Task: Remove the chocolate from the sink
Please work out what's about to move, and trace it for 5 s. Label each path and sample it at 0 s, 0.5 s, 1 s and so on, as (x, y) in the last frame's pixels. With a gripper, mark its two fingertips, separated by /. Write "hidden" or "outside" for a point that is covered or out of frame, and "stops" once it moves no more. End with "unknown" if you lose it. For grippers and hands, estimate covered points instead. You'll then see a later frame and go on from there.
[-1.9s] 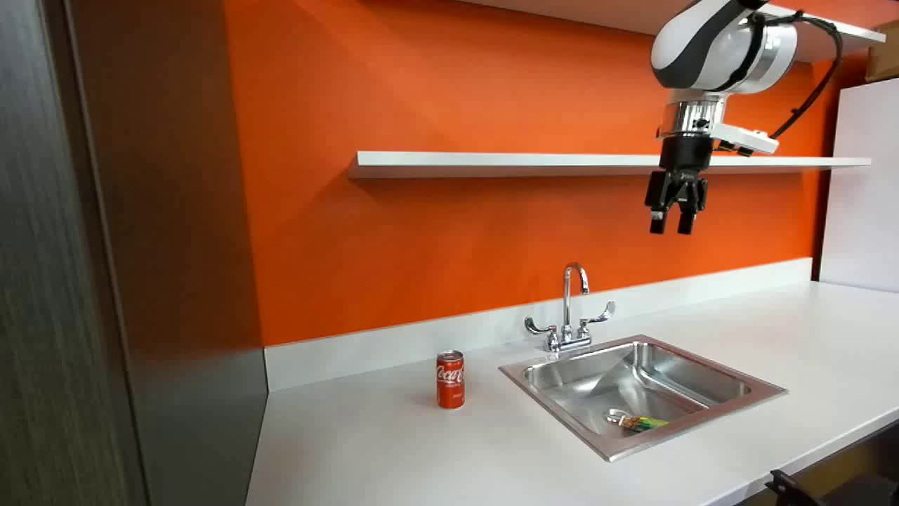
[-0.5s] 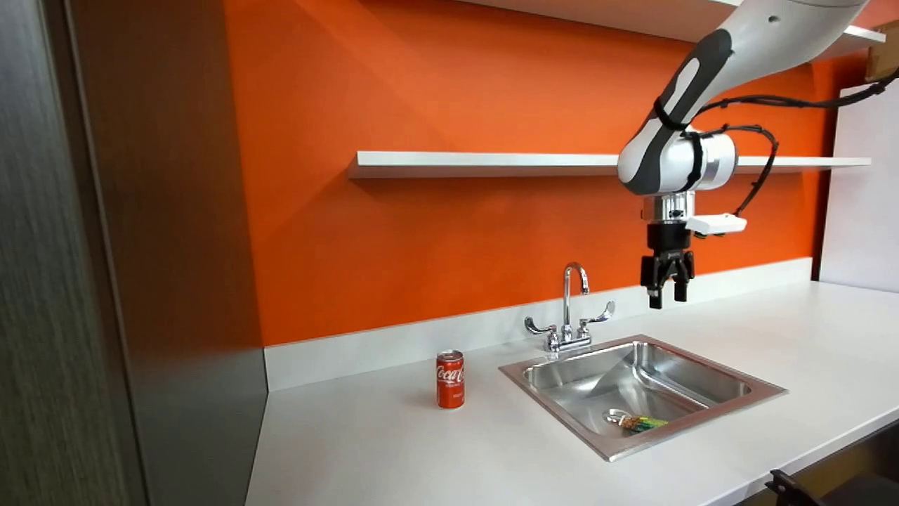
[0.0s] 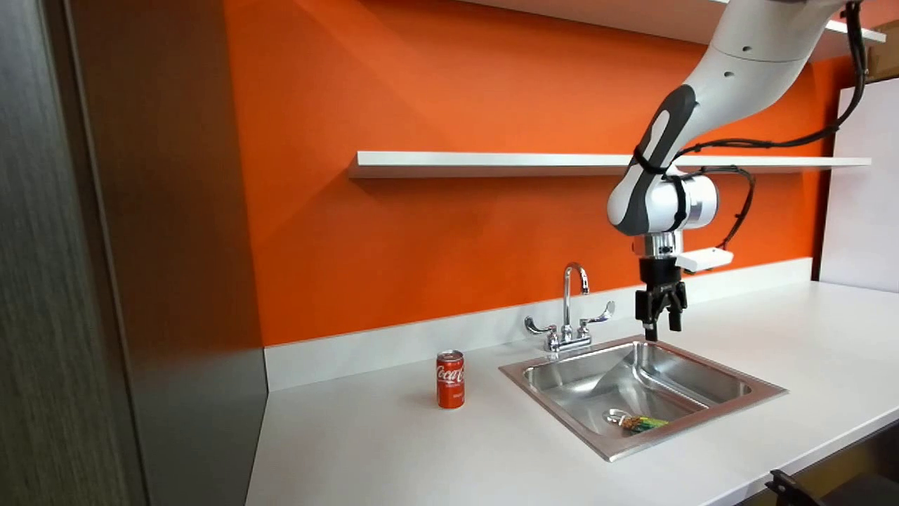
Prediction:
gripper: (674, 330)/(655, 340) (672, 353)/(653, 364) (670, 375)/(652, 388) (674, 390)/(655, 404) (679, 400)/(660, 414) (678, 400)/(660, 414) (677, 402)/(660, 417) (675, 403)/(663, 420) (666, 405)/(656, 423) (659, 410)/(651, 428) (657, 413)/(651, 432)

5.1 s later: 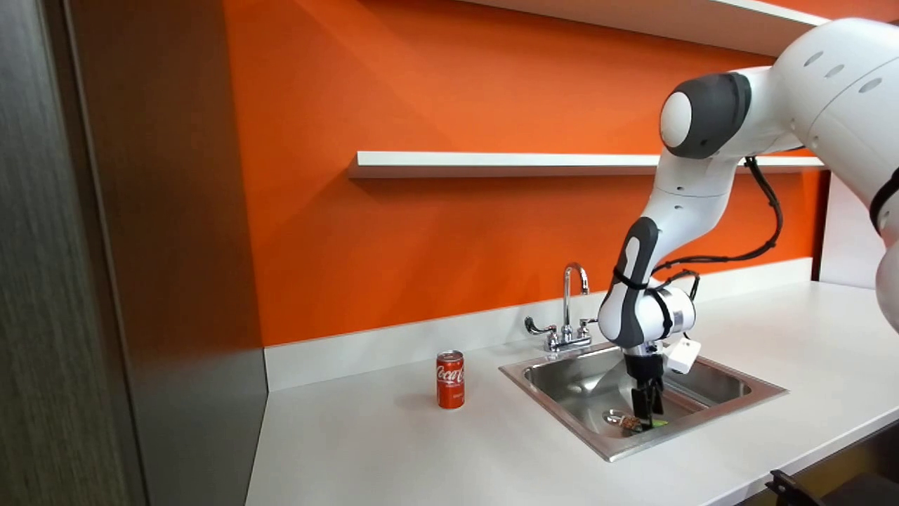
green-wrapped chocolate bar: (646, 424) (648, 424) (649, 423) (645, 413) (638, 401) (627, 391) (612, 384) (597, 381) (571, 396) (547, 415) (540, 422)
gripper: (657, 414)/(651, 433) (655, 423)/(651, 434) (654, 425)/(651, 433) (645, 414)/(642, 422) (637, 399)/(633, 407) (626, 391)/(620, 398) (611, 377)/(605, 384) (594, 377)/(588, 385) (568, 391)/(563, 401) (544, 410)/(541, 421) (537, 416)/(534, 428)

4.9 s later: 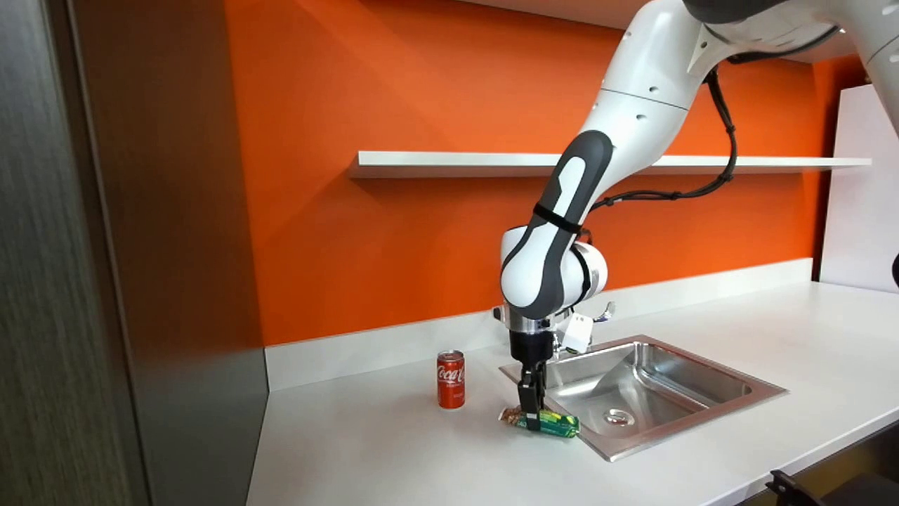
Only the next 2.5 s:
gripper: (537, 416)/(535, 427) (537, 408)/(533, 429) (538, 393)/(525, 413) (555, 373)/(529, 386) (588, 382)/(552, 392) (612, 399)/(574, 411)

